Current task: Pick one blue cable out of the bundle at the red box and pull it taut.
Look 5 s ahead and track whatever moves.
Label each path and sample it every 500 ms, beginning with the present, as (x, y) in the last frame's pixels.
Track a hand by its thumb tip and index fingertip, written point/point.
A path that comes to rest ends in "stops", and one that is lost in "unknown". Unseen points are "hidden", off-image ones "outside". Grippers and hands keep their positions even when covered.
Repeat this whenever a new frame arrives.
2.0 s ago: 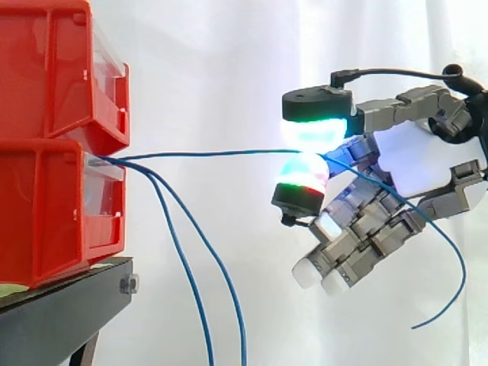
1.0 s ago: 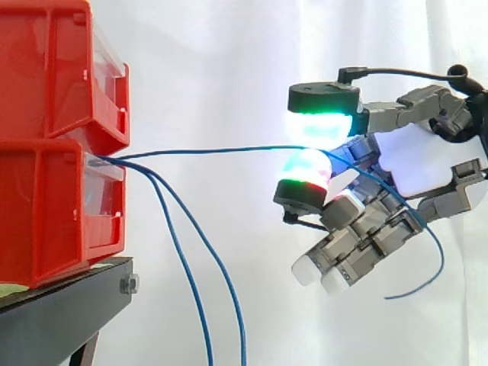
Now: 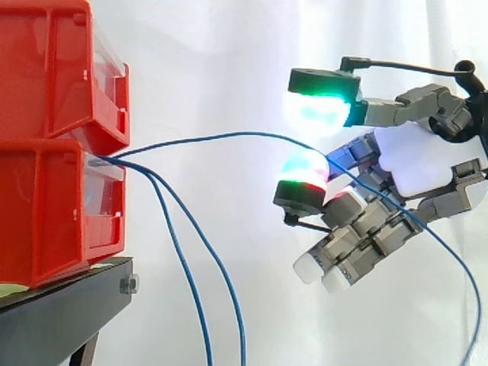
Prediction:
blue cable: (341, 168) (341, 161) (340, 162) (340, 161) (338, 159) (340, 164) (339, 164) (338, 162) stops
five-fingered robot hand: (314, 130)/(309, 154) (310, 144)/(310, 156) (310, 146)/(311, 157) (311, 145)/(310, 156) (316, 143)/(310, 156) (317, 142)/(310, 155) (307, 137)/(310, 156) (308, 145)/(312, 157) (310, 145)/(313, 157) stops

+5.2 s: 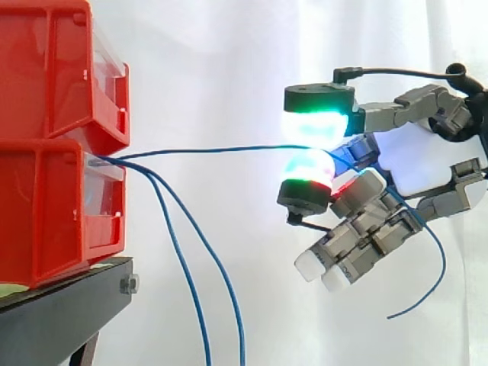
blue cable: (338, 158) (338, 155) (339, 153) (340, 151) (340, 158) (341, 176) (339, 193) (338, 210) stops
five-fingered robot hand: (312, 142)/(315, 154) (314, 140)/(315, 153) (314, 139)/(317, 151) (313, 138)/(318, 150) (314, 144)/(318, 156) (317, 163)/(319, 175) (321, 181)/(321, 193) (326, 198)/(323, 210) (326, 197)/(323, 210) stops

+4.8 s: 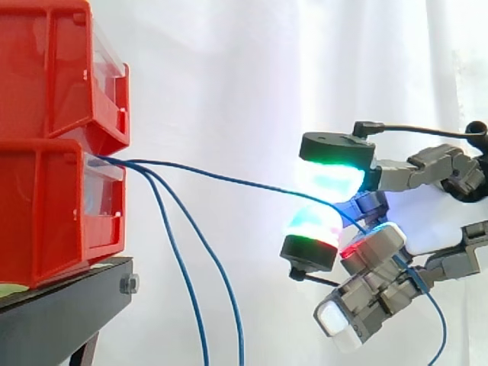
blue cable: (337, 209) (337, 209) (336, 210) (336, 210) (335, 211) (339, 210) (344, 200) (345, 185) stops
five-fingered robot hand: (325, 195)/(322, 210) (324, 193)/(321, 210) (324, 188)/(321, 210) (325, 176)/(322, 211) (329, 185)/(321, 213) (328, 195)/(322, 210) (325, 189)/(320, 199) (320, 172)/(316, 183) stops

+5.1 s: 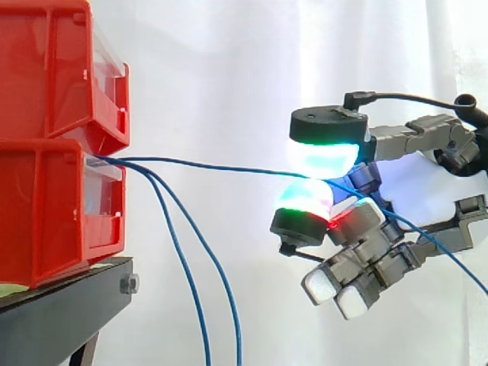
blue cable: (345, 189) (337, 242) (336, 243) (337, 240) (336, 237) (337, 236) (337, 235) (337, 234) (336, 232) stops
five-fingered robot hand: (320, 173)/(313, 185) (345, 236)/(336, 247) (344, 237)/(333, 248) (343, 235)/(330, 245) (344, 231)/(327, 241) (341, 230)/(327, 240) (336, 227)/(327, 239) (332, 221)/(326, 238) (330, 212)/(326, 237) (328, 202)/(326, 236) (341, 212)/(326, 236)

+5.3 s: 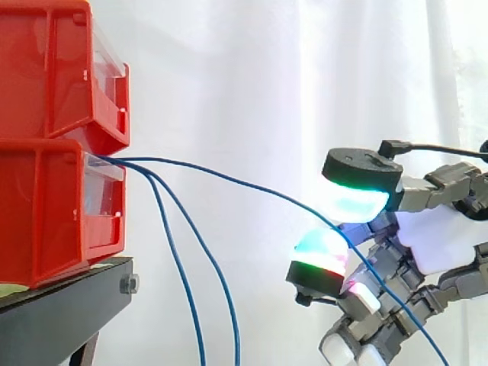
five-fingered robot hand: (348, 217)/(326, 236) (347, 231)/(327, 235) (347, 229)/(328, 234) (345, 228)/(328, 235) (345, 225)/(327, 235) (343, 225)/(327, 236) (342, 226)/(328, 236) (337, 221)/(328, 236) (325, 210)/(328, 235) (319, 201)/(328, 235) (324, 209)/(328, 236)

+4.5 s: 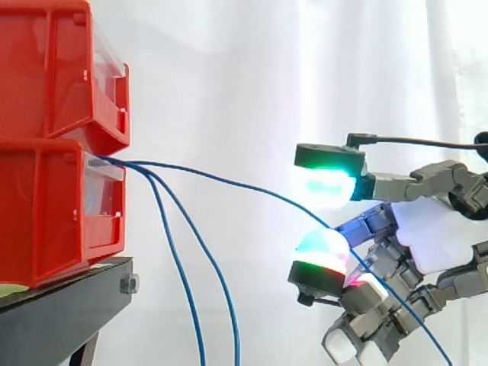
five-fingered robot hand: (319, 201)/(328, 235) (324, 210)/(328, 236) (330, 219)/(327, 237) (333, 224)/(327, 236) (332, 223)/(327, 234) (330, 218)/(324, 228) stops

